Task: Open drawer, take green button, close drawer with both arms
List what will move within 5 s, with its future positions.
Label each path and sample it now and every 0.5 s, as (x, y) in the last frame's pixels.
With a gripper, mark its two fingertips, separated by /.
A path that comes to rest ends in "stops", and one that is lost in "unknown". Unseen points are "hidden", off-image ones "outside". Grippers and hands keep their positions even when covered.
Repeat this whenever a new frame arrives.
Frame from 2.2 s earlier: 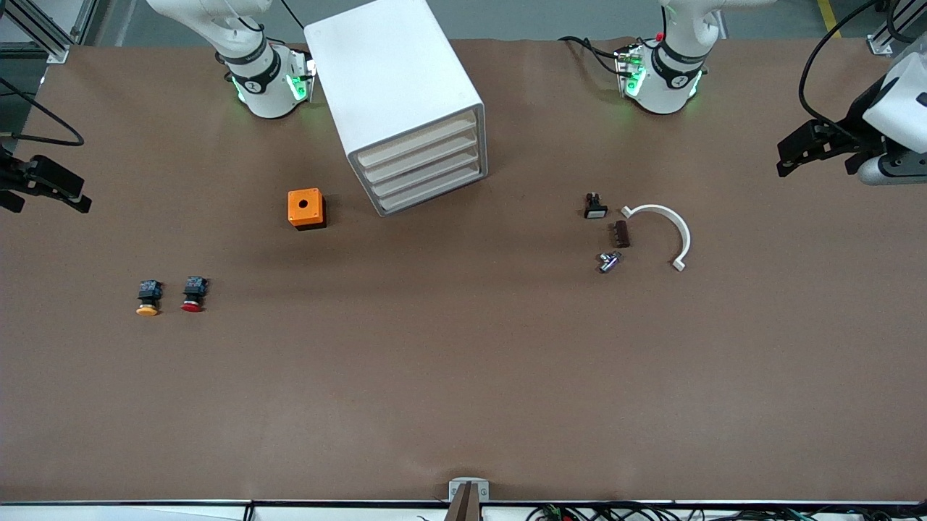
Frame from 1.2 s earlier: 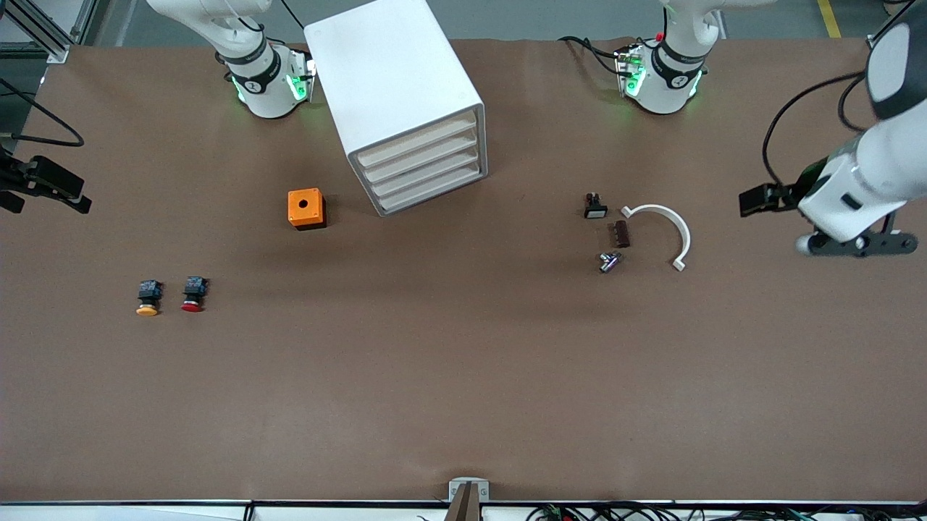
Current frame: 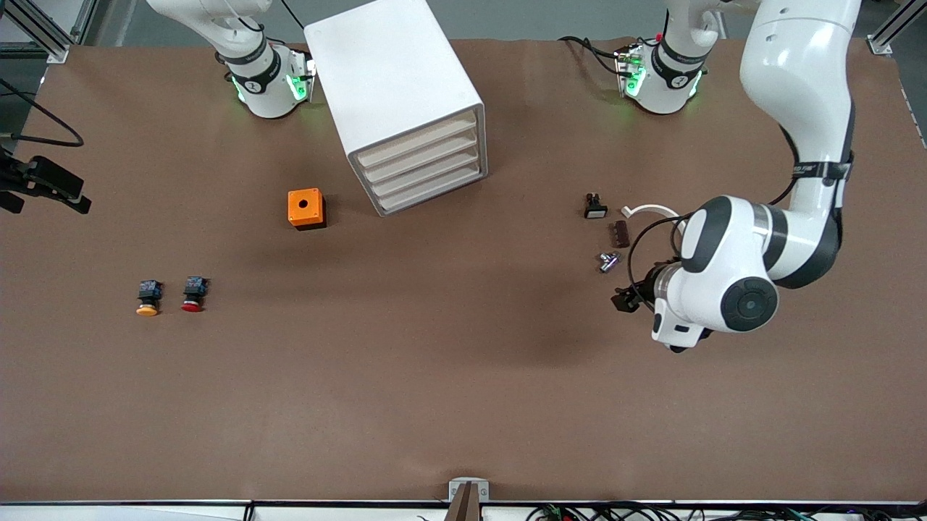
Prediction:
white drawer: (408, 136) (408, 136) (408, 136) (408, 136) (408, 136) (408, 136) (408, 136) (408, 136) (408, 136) (409, 137) (419, 158)
robot's left gripper: (618, 292)/(654, 268) (593, 294)/(620, 262) (549, 291)/(564, 252) (517, 278)/(521, 238) (486, 259)/(481, 224) (464, 224)/(457, 192) (469, 208)/(462, 180) (457, 188)/(452, 166) (450, 177)/(447, 160) (445, 169)/(444, 164) (456, 191)/(456, 187)

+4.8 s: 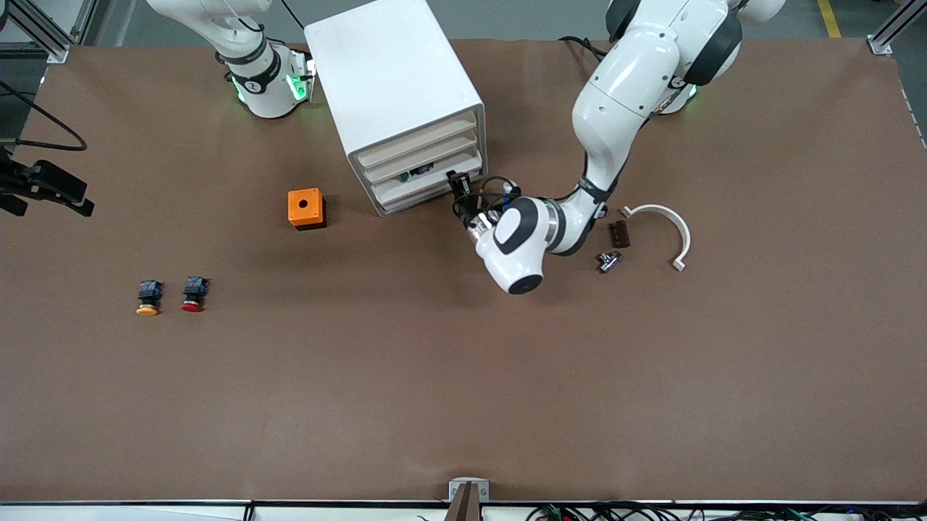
white drawer: (411, 143) (436, 189) (439, 198) stops
green push button: (416, 169) (439, 207) (440, 217) stops
robot's left gripper: (449, 176)/(448, 172) (475, 219)/(474, 215) (477, 230)/(475, 216) (512, 283)/(511, 250) (565, 317)/(567, 273) (611, 318)/(627, 274) (641, 310)/(667, 271) (647, 309)/(680, 276) (665, 303)/(704, 274) (650, 300)/(691, 274) (621, 307)/(661, 284)
robot's right gripper: (27, 210)/(89, 211) (7, 229)/(70, 229) (88, 225)/(142, 233) (210, 197)/(256, 221) (311, 199)/(351, 227) (382, 207)/(413, 236) (413, 205)/(440, 235) (417, 206)/(443, 235) (420, 203)/(446, 230) (421, 203)/(447, 229) (426, 208)/(446, 228)

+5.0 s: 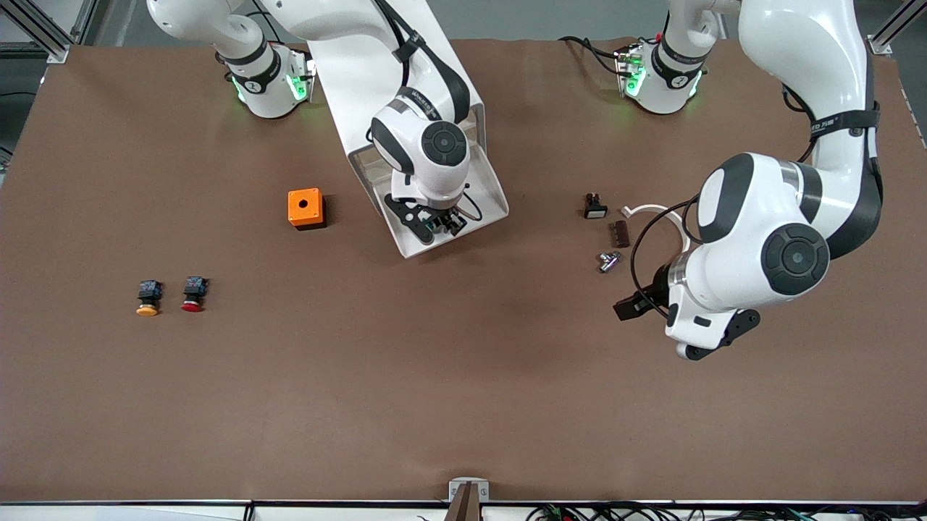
white drawer: (439, 198) (439, 198) (439, 198) (439, 198) (439, 198) (439, 198) (429, 179) (416, 153) (408, 136) stops
green push button: (440, 217) hidden hidden hidden (270, 254) (235, 276) (225, 295) stops
robot's left gripper: (621, 307)/(661, 284) (620, 308)/(661, 285) (576, 306)/(619, 288) (532, 315)/(573, 301) (469, 279)/(508, 271) (459, 254)/(496, 245) (436, 228)/(471, 218) (422, 199)/(456, 187) (419, 188)/(452, 174) (420, 201)/(454, 188) (513, 307)/(548, 286)
robot's right gripper: (426, 208)/(447, 228) (434, 216)/(443, 225) (424, 215)/(434, 225) (348, 231)/(361, 240) (260, 259)/(275, 264) (220, 288)/(236, 290) (216, 301)/(231, 302) stops

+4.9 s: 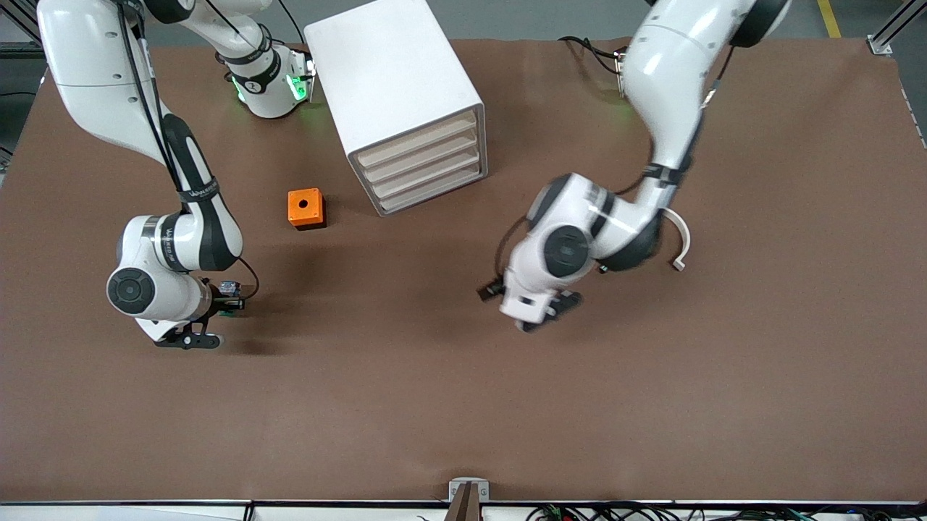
robot's left gripper: (488, 290)/(524, 271) (629, 332)/(670, 311) (694, 312)/(743, 294) (747, 292)/(801, 276) (761, 274)/(816, 258) (779, 266)/(835, 249) (792, 227)/(852, 213) (799, 209)/(861, 198) (802, 209)/(867, 204) (794, 191)/(858, 184) (777, 171)/(839, 165)
robot's right gripper: (220, 304)/(234, 305) (222, 306)/(236, 306) (200, 307)/(239, 308) (183, 271)/(232, 269) (154, 239)/(207, 238) (109, 226)/(164, 228) (95, 222)/(152, 224) (88, 216)/(146, 218) (78, 208)/(138, 210) (53, 203)/(117, 206) (50, 195)/(111, 197)

